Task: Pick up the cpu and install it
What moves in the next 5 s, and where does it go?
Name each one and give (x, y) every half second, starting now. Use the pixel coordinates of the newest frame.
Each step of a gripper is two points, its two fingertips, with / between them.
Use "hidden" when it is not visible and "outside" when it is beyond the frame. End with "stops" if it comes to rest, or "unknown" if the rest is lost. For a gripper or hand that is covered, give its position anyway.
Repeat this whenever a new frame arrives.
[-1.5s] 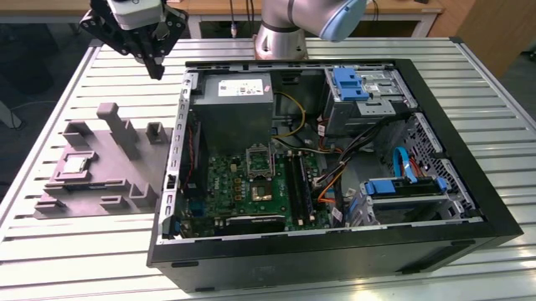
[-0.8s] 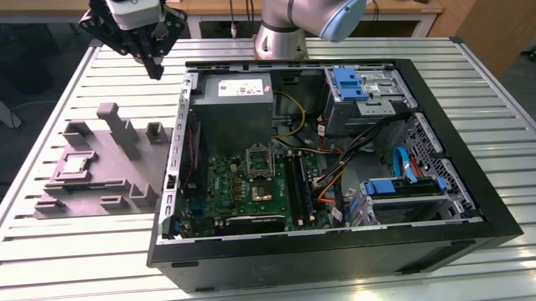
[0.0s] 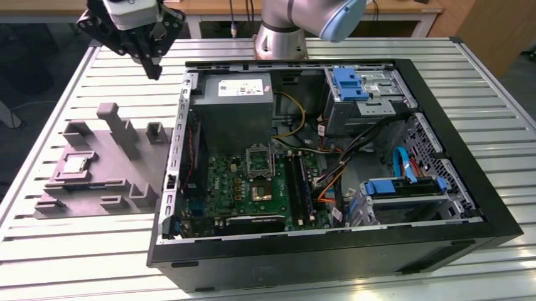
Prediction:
gripper: (157, 80)/(157, 80) (156, 80)/(155, 80) (155, 80)/(154, 80) (154, 80)/(154, 80) (153, 80)/(153, 80) (148, 80)/(147, 80) (143, 81)/(143, 81) (143, 81)/(142, 81) (142, 81)/(142, 81) (140, 81)/(140, 81) (137, 81)/(136, 81)

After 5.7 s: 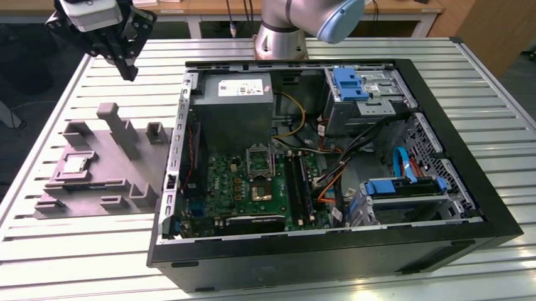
gripper: (133, 81)/(132, 81) (130, 81)/(130, 81) (128, 81)/(128, 81) (126, 81)/(126, 81) (125, 82)/(125, 82) (123, 82)/(123, 82) (122, 82)/(121, 82) (120, 82)/(120, 82) (119, 82)/(118, 82) stops

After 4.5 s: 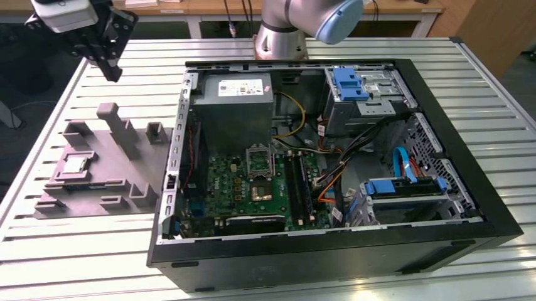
gripper: (117, 82)/(117, 82) (116, 82)/(115, 82) (114, 82)/(113, 82) (112, 83)/(112, 83) (110, 83)/(110, 83) (109, 83)/(108, 83) (107, 83)/(107, 83) (105, 83)/(105, 83) (104, 83)/(103, 83) stops

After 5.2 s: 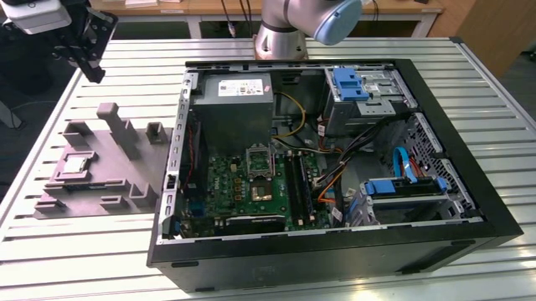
gripper: (100, 84)/(100, 84) (98, 84)/(98, 84) (97, 84)/(96, 84) (95, 84)/(95, 84) (94, 84)/(93, 84) (92, 84)/(92, 84) (89, 84)/(89, 84) (84, 85)/(84, 85) (79, 85)/(78, 85) (75, 85)/(75, 85) (71, 83)/(71, 83)

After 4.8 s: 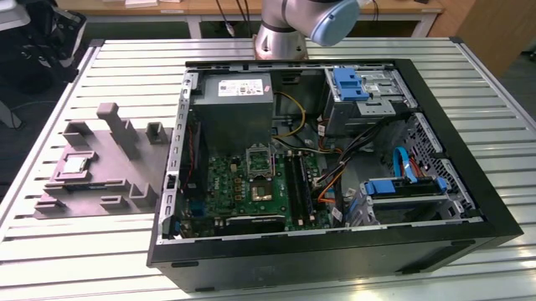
gripper: (73, 83)/(73, 83) (65, 83)/(64, 83) (55, 83)/(54, 83) (47, 83)/(47, 83) (38, 84)/(38, 84) (30, 84)/(29, 84) (22, 85)/(21, 85) (17, 85)/(17, 85) (13, 85)/(13, 85) stops

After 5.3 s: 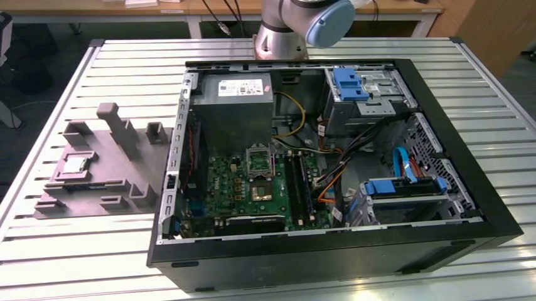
gripper: (12, 85)/(11, 85) (14, 85)/(9, 85) (18, 85)/(4, 85) (18, 85)/(4, 85) (18, 85)/(4, 85) (22, 84)/outside (24, 84)/outside (24, 84)/outside (25, 85)/outside (28, 88)/(2, 89) (35, 95)/(9, 96)

